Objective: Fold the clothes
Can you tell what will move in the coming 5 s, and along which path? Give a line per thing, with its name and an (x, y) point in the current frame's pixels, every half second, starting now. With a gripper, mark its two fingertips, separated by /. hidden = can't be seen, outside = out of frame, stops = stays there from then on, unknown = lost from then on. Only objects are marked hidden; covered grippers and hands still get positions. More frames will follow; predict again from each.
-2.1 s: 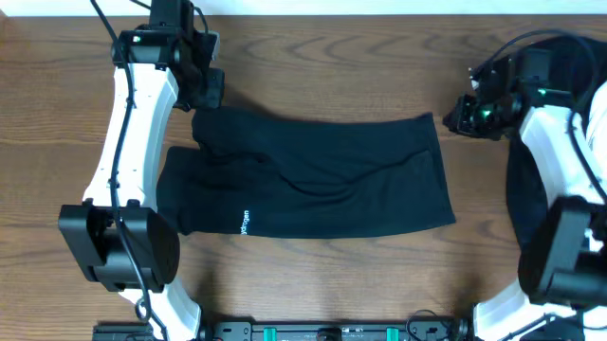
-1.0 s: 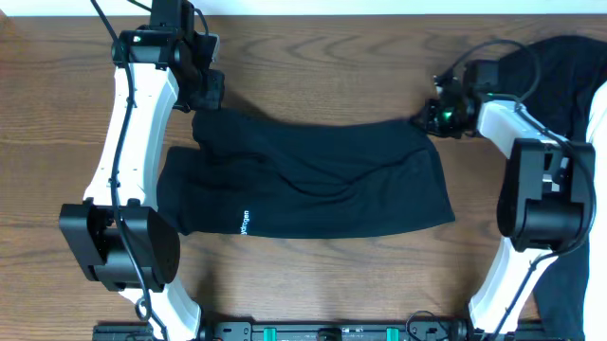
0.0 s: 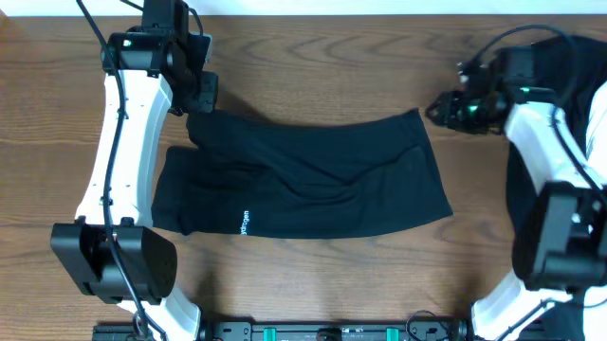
black t-shirt with white lettering: (300, 178) (300, 178) (300, 177) (300, 176) (298, 184) (295, 193) (293, 197) stops
robot's left gripper: (197, 101)/(198, 101) (198, 100)/(199, 100) (198, 100)/(199, 100) (198, 100)/(199, 100) (196, 126)/(198, 126) (192, 164)/(195, 164) (187, 169)/(205, 170) (211, 170)/(231, 170) (223, 171)/(228, 171) (219, 209)/(221, 208) (211, 220)/(226, 218)
robot's right gripper: (424, 112)/(441, 117) (408, 116)/(425, 120) (412, 117)/(412, 117) (430, 117)/(430, 117) (441, 124)/(441, 124) (450, 176)/(450, 176) (450, 190)/(462, 192) (448, 184)/(470, 188) stops

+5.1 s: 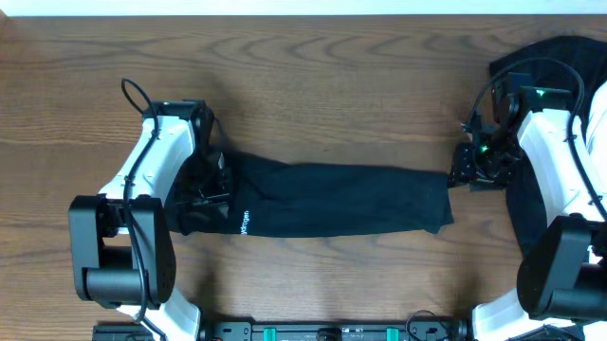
robot's left gripper: (211, 217)/(226, 215) (214, 170)/(237, 167) (225, 192)/(226, 192) (218, 194)/(222, 193) (237, 168)/(238, 168) (234, 223)/(235, 223) (235, 174)/(236, 174) (232, 227)/(233, 226) (233, 178)/(234, 178) (232, 236)/(233, 235) (225, 201)/(226, 201)

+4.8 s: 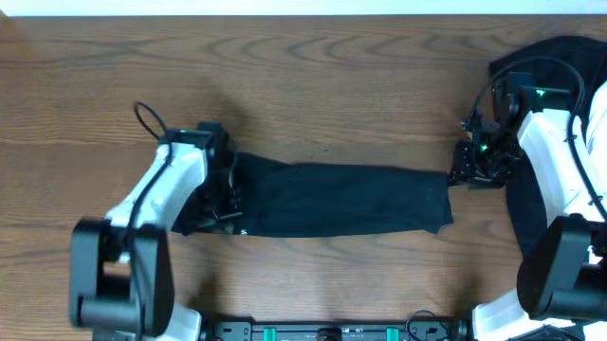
black t-shirt with white lettering: (300, 198) (300, 197) (302, 197) (305, 196) (324, 192) (360, 181) (328, 186) (321, 188) stops
robot's left gripper: (230, 230)/(231, 230) (220, 200)/(221, 200) (201, 195)/(212, 194) (198, 199)/(209, 198) (198, 200)/(210, 198) (198, 200)/(210, 199) (198, 203)/(209, 202) (195, 205)/(212, 203) (193, 199)/(217, 196) (195, 201)/(218, 198) (195, 204)/(218, 200)
robot's right gripper: (449, 182)/(466, 185) (439, 158)/(475, 169) (435, 186)/(464, 194) (414, 191)/(426, 196) (430, 195)/(430, 195) (479, 148)/(479, 148) (370, 150)/(371, 150) (323, 160)/(335, 160) (355, 150)/(359, 150) (382, 150)/(382, 150) (386, 152)/(386, 152)

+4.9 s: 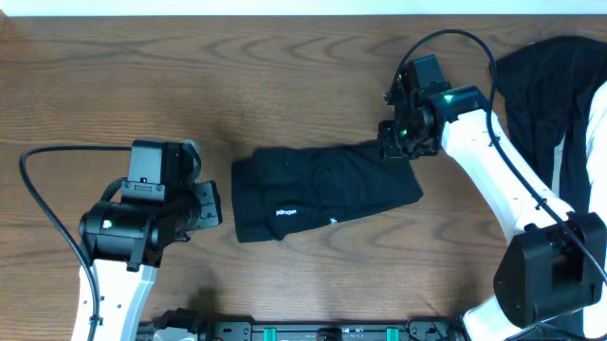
black t-shirt with white lettering: (321, 188) (321, 188) (321, 188) (321, 188) (321, 188) (321, 188) (337, 184) (343, 186) (325, 192) (294, 193) (311, 192)
robot's left gripper: (195, 202)/(218, 199) (194, 205)/(218, 201) (194, 206)/(218, 203) (194, 204)/(218, 200) (194, 203)/(227, 196) (234, 209)/(262, 198) (261, 193)/(284, 180) (279, 194)/(280, 193) (241, 183)/(242, 183) (273, 170)/(274, 170) (331, 185)/(332, 185)
robot's right gripper: (386, 152)/(386, 152) (387, 154)/(387, 154) (366, 156)/(366, 156) (316, 172)/(317, 172) (325, 171)/(345, 164) (400, 154)/(430, 157) (402, 157)/(432, 159) stops

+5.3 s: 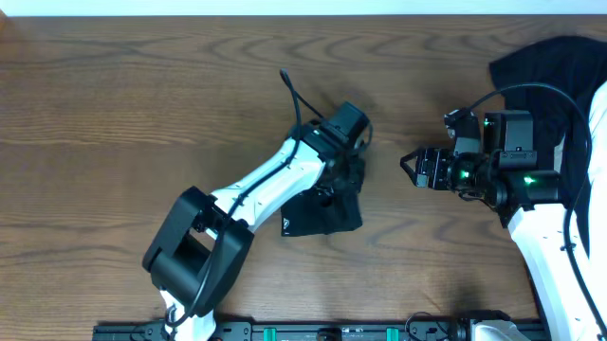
black t-shirt with white lettering: (321, 191) (321, 191) (318, 189) (321, 189) (320, 190) (320, 190) (318, 191) (315, 195) (315, 202) (316, 209) (317, 211)
robot's left gripper: (350, 185)/(351, 186) (343, 182)/(356, 183) (302, 175)/(322, 176) (315, 180)/(316, 180) (329, 199)/(330, 199) (290, 145)/(308, 146) (280, 157)/(289, 157) (275, 169)/(283, 169) (259, 172)/(274, 172) (282, 227)/(287, 227) (266, 231)/(281, 228)
robot's right gripper: (402, 161)/(431, 164) (402, 164)/(431, 167) (402, 167)/(432, 171) (402, 169)/(432, 172) (402, 168)/(432, 171) (376, 162)/(380, 160) (343, 171)/(343, 171) (343, 187)/(344, 187) (337, 177)/(339, 177) (342, 205)/(342, 205) (336, 201)/(342, 200)

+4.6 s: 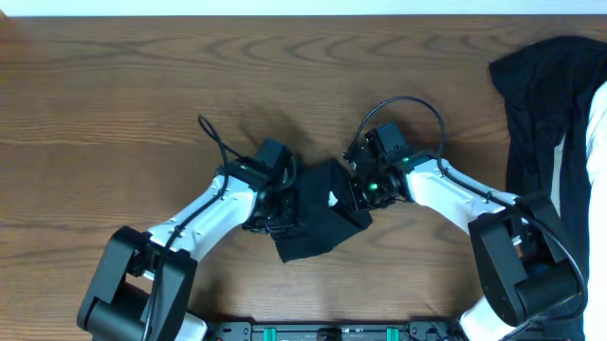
black t-shirt with white lettering: (316, 210) (317, 211) (317, 211) (286, 186) (255, 160) (192, 155) (158, 159) stops
robot's left gripper: (282, 227)/(287, 227) (257, 222)/(279, 218) (253, 234)/(287, 217) (288, 222)/(310, 211) (275, 188)/(277, 187) (150, 179)/(152, 173) (147, 201)/(151, 166) (170, 200)/(199, 182) (166, 238)/(223, 248) (140, 256)/(201, 253) (139, 251)/(196, 237)
robot's right gripper: (343, 204)/(343, 204) (337, 195)/(346, 192) (364, 172)/(382, 167) (368, 175)/(387, 170) (369, 180)/(388, 175) (369, 182)/(388, 178) (371, 189)/(389, 185) (386, 163)/(407, 159) (446, 177)/(482, 165) (482, 239)/(551, 228) (481, 245)/(549, 236)

